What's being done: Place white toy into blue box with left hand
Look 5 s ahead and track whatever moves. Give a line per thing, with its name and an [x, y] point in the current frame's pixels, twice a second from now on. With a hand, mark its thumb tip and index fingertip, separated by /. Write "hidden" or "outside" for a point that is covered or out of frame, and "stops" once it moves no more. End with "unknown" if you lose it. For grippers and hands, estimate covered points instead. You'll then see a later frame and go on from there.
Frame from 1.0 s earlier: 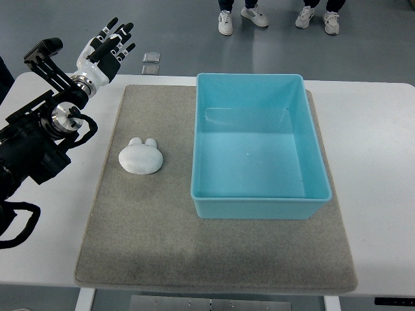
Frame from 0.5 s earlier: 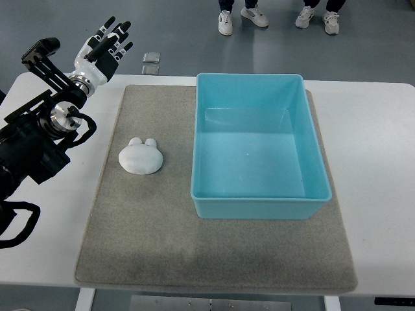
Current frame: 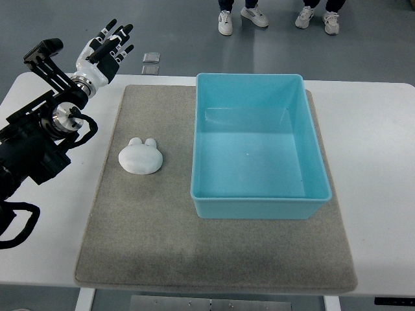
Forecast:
white plush bunny toy: [141, 157] [141, 157] [141, 157] [141, 157] [141, 157] [141, 157] [141, 157] [140, 157] [138, 156] [144, 138] [161, 101]
black and white robot hand: [132, 26]/[115, 20] [158, 43]/[143, 27] [167, 68]/[157, 39] [168, 85]/[166, 47] [151, 128]/[169, 89] [140, 150]/[169, 115] [132, 165]/[166, 133] [131, 172]/[164, 148] [137, 166]/[157, 149] [148, 145]/[162, 130] [164, 108]/[178, 91]

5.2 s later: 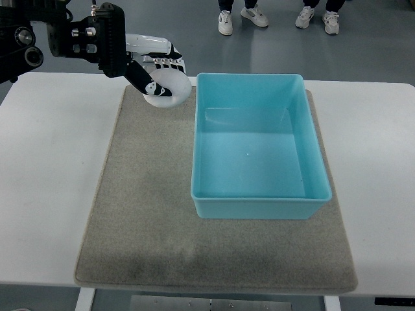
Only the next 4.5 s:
white plush bunny toy: [167, 87] [203, 98] [221, 110] [229, 164] [221, 165] stops
black and white robot hand: [171, 94]/[184, 76] [206, 105]/[221, 87] [223, 119]/[239, 100] [220, 135]/[253, 94] [211, 120]/[243, 72] [179, 86]/[196, 36] [143, 47]/[140, 13] [105, 7]/[83, 2] [115, 0]/[96, 0] [130, 0]/[114, 0]

